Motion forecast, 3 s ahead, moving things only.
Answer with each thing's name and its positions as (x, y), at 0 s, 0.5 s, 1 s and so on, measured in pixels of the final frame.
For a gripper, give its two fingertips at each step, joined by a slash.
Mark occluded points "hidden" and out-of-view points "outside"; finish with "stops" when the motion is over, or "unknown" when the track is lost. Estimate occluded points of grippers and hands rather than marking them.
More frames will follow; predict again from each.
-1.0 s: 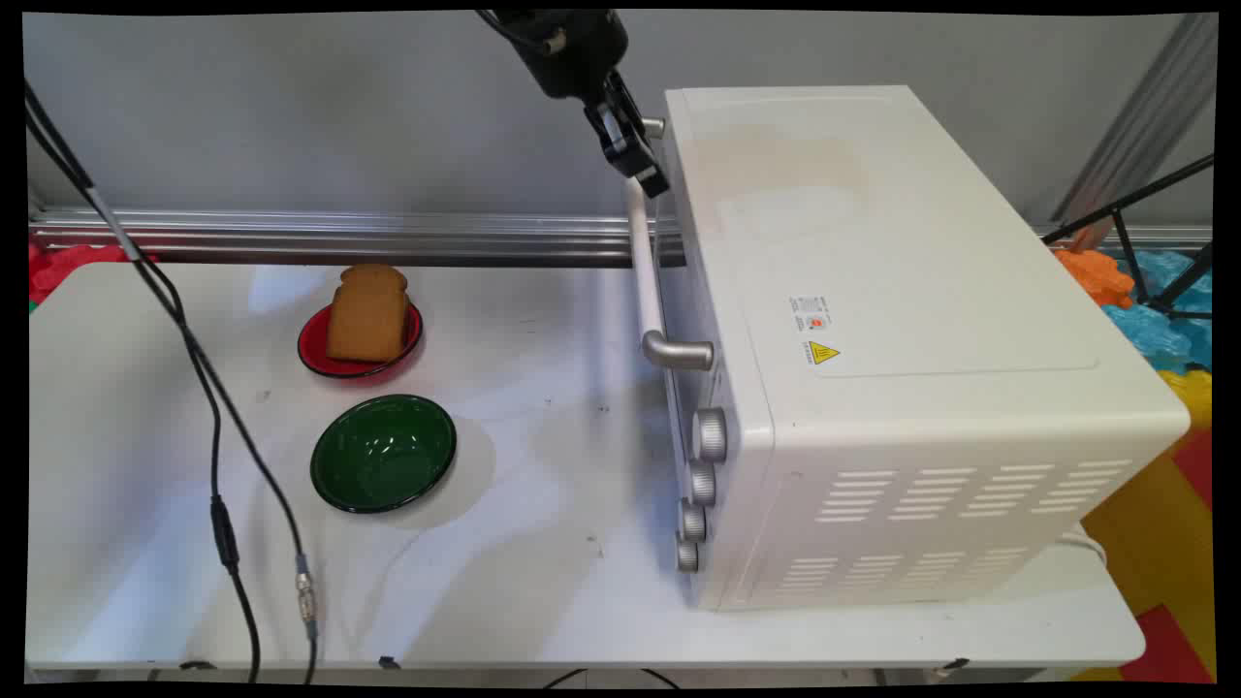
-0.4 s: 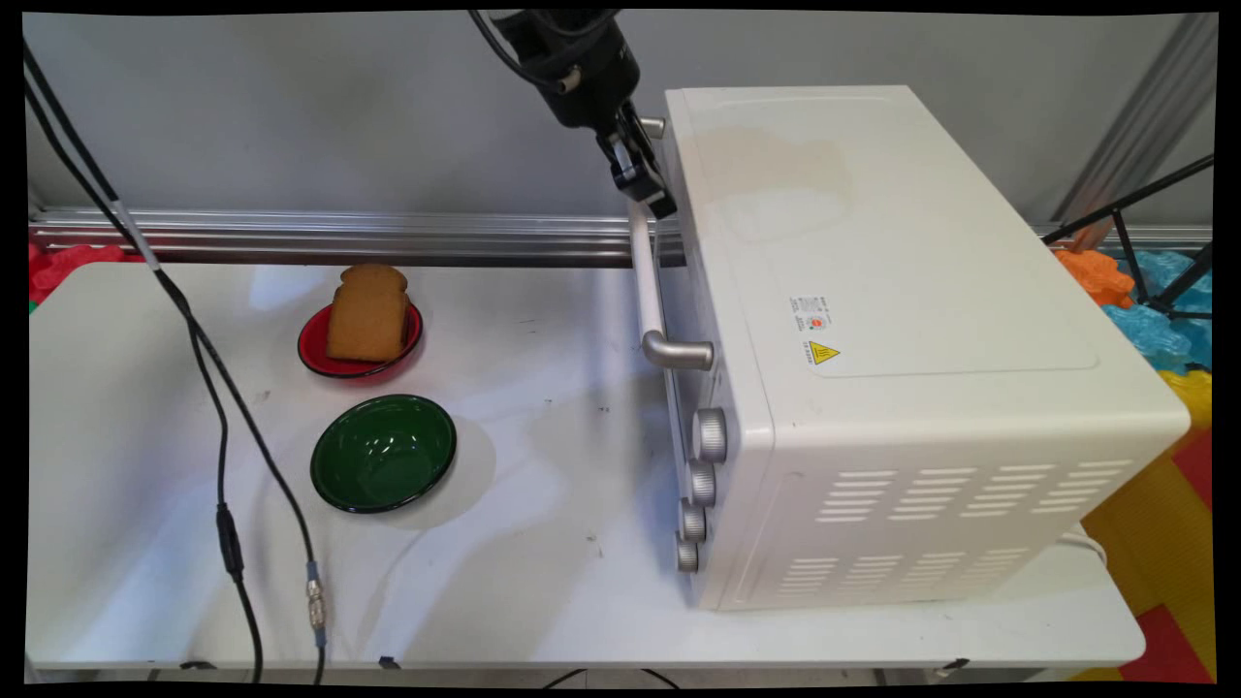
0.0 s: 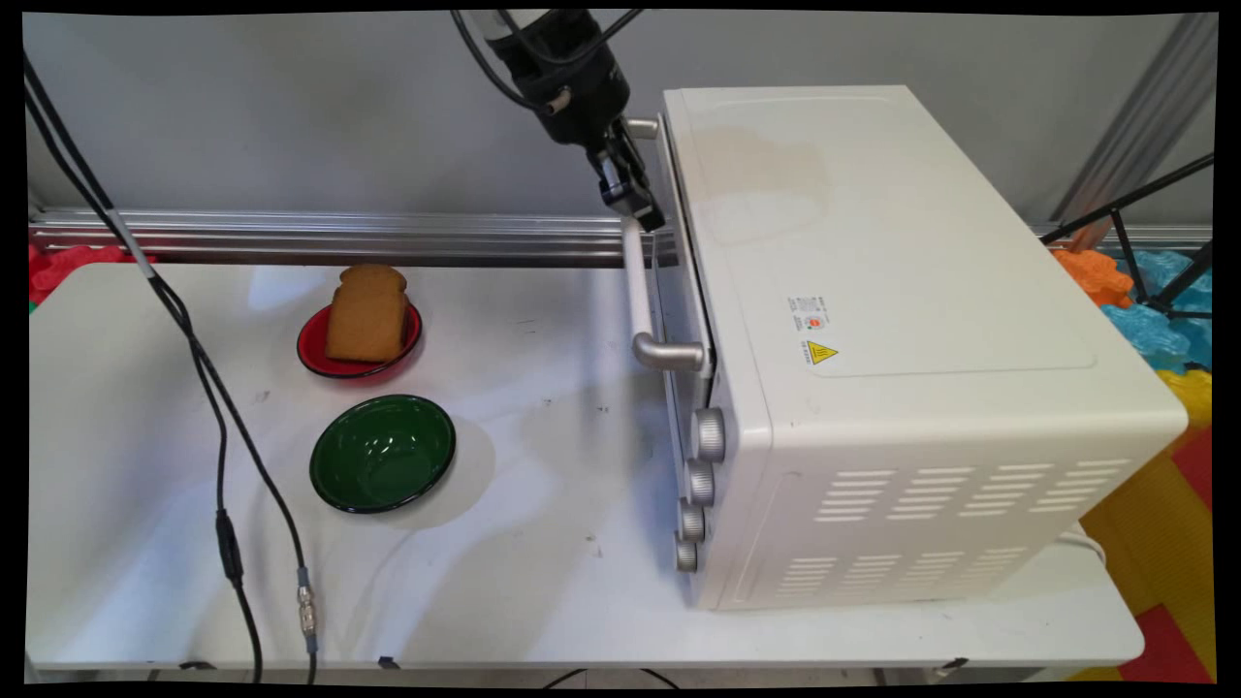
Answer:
white oven door with glass window: (669, 310) (652, 315) (622, 322) (602, 331) (586, 342) (573, 356) (566, 364)
black robot gripper: (652, 229)/(657, 217) (617, 242)/(623, 230) (572, 262)/(578, 250) (540, 288)/(546, 276) (509, 311)/(516, 299) (482, 331)/(489, 319) (467, 343)/(475, 330)

